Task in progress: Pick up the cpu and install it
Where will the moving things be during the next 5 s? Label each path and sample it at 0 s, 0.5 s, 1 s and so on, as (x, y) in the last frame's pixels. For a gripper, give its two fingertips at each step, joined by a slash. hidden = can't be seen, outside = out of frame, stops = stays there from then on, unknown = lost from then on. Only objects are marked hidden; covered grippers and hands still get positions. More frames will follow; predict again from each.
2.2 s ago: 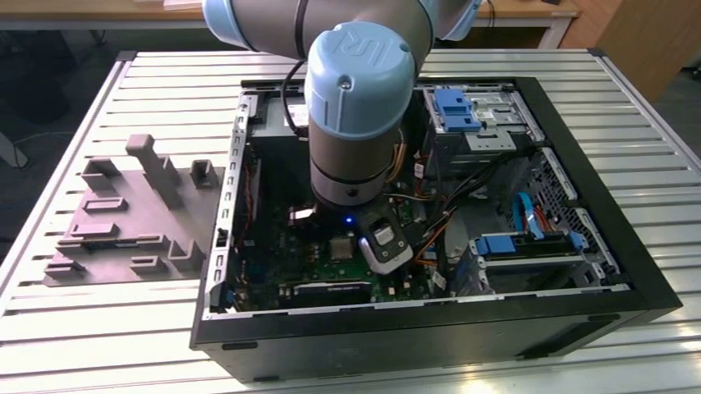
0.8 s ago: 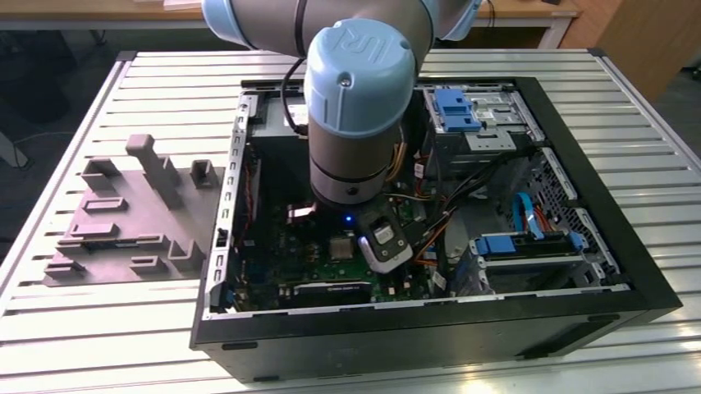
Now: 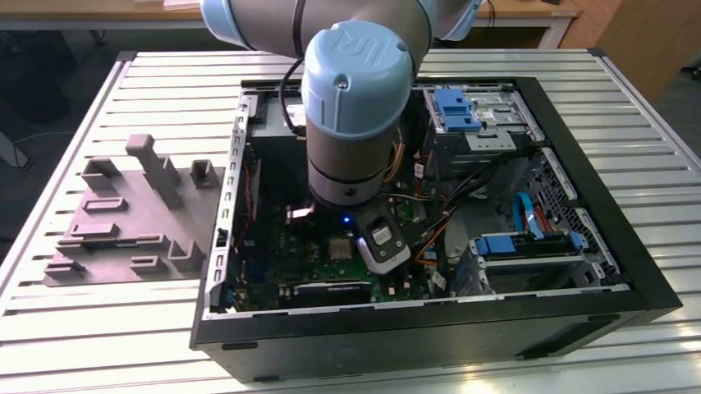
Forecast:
gripper: (359, 249)/(328, 251) (359, 250)/(328, 251) (360, 249)/(328, 251) (360, 246)/(328, 248) (355, 244)/(333, 245) (347, 243)/(340, 243) (344, 243)/(343, 243) (343, 243)/(343, 243) (343, 243)/(343, 243) (343, 243)/(343, 243) (343, 238)/(343, 238)

